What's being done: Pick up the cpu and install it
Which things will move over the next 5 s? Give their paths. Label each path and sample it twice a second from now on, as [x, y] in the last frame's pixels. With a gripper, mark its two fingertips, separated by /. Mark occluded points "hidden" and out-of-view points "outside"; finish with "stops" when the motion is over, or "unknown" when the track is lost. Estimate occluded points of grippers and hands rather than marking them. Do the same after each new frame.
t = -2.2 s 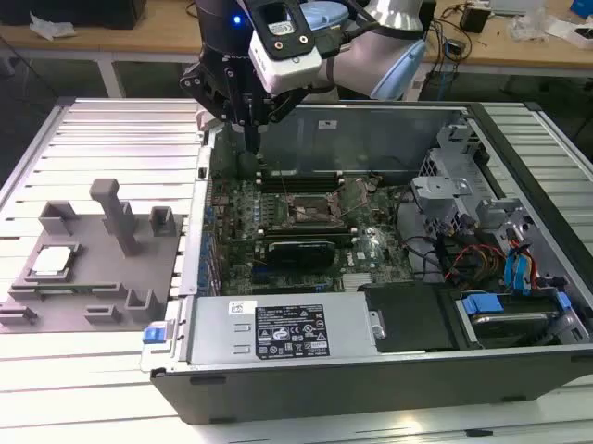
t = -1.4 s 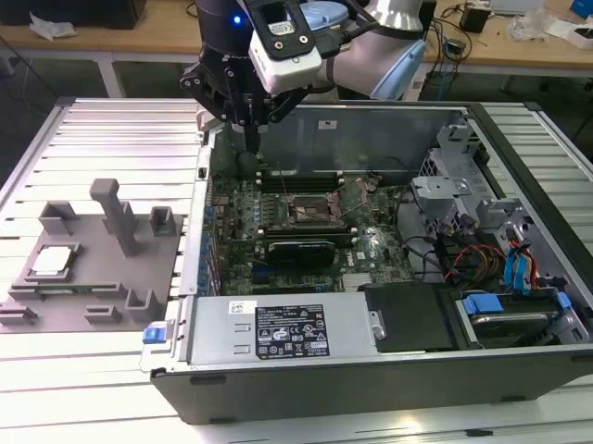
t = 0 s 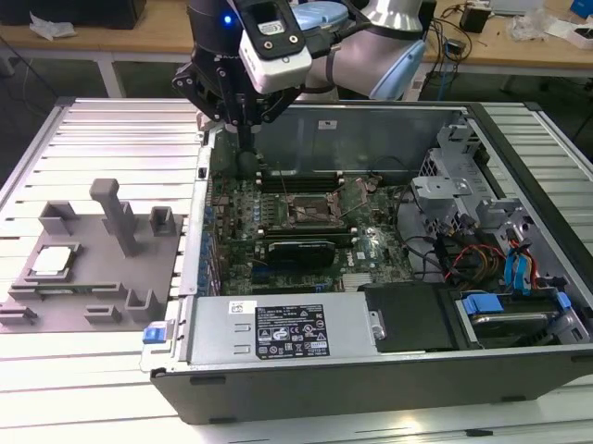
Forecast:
gripper: [249, 152]/[249, 152] [240, 152]/[240, 152] [234, 152]/[234, 152] [228, 152]/[228, 152] [226, 152]/[225, 152] [222, 152]/[222, 152] [217, 153]/[217, 153] [212, 153]/[211, 153] [206, 153]/[206, 153] [200, 153]/[200, 153] [194, 153]/[193, 153]

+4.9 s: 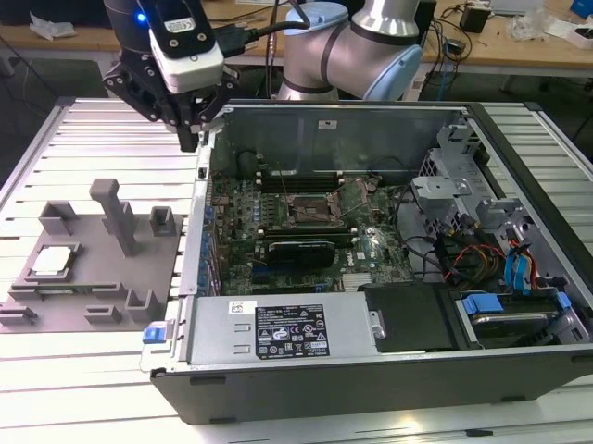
gripper: [195, 153]/[194, 153] [189, 153]/[188, 153] [181, 153]/[180, 153] [174, 153]/[174, 153] [166, 153]/[165, 153] [159, 153]/[158, 153] [150, 154]/[149, 154] [141, 154]/[140, 154] [132, 154]/[131, 154] [126, 154]/[125, 154] [121, 154]/[120, 154]

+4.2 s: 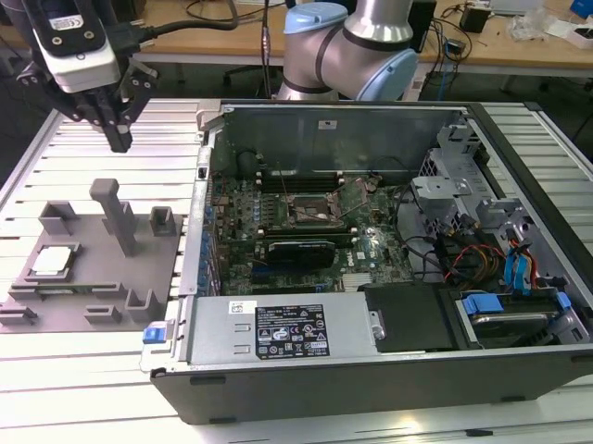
gripper: [129, 154]/[129, 154] [124, 154]/[123, 154] [118, 154]/[117, 154] [108, 156]/[108, 156] [100, 159]/[100, 159] [94, 160]/[94, 160] [88, 162]/[88, 162] [82, 164]/[81, 164] [77, 166]/[76, 166] [73, 169]/[72, 169] [71, 173]/[70, 173]

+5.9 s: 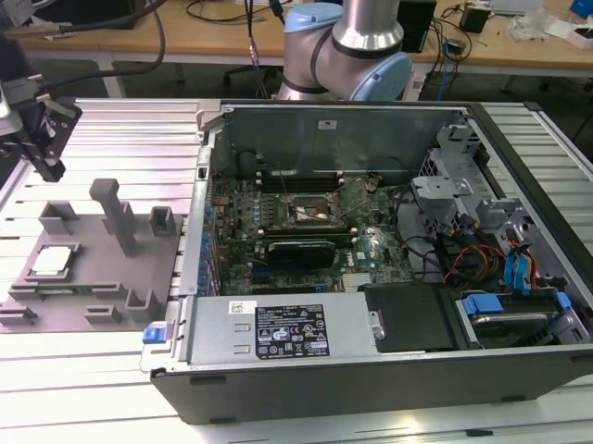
gripper: [64, 183]/[63, 183] [59, 185]/[59, 185] [54, 191]/[53, 191] [55, 197]/[55, 197] [57, 202]/[56, 202] [57, 205]/[56, 205] [57, 205]/[56, 205] [57, 205]/[56, 205] [55, 206]/[54, 206] stops

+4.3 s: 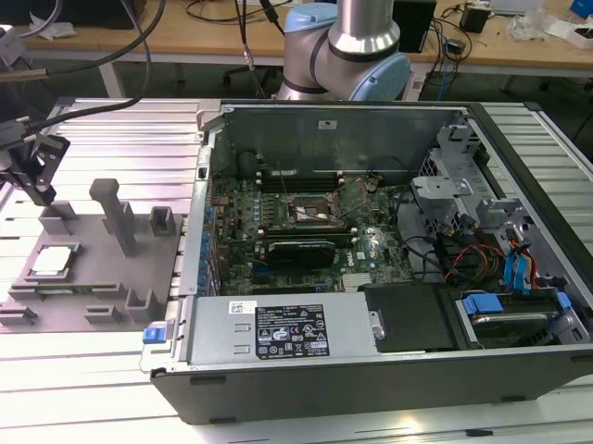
gripper: [54, 206]/[54, 206] [53, 207]/[52, 207] [51, 209]/[51, 209] [50, 211]/[50, 211] [49, 214]/[48, 214] [48, 215]/[47, 215] [45, 216]/[45, 216] [44, 217]/[43, 217] [42, 219]/[42, 219] stops

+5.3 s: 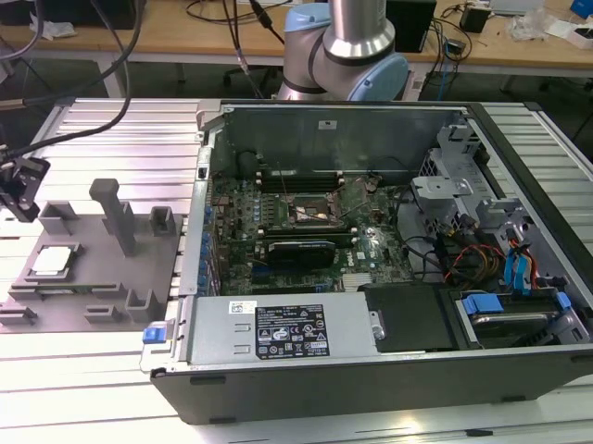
gripper: [38, 222]/[38, 222] [37, 224]/[37, 224] [36, 226]/[36, 226] [37, 230]/[37, 230] [40, 234]/[40, 234] [43, 238]/[43, 238] [46, 242]/[45, 242] [48, 245]/[48, 245] [51, 249]/[51, 249] [54, 254]/[54, 254] [56, 254]/[56, 254]

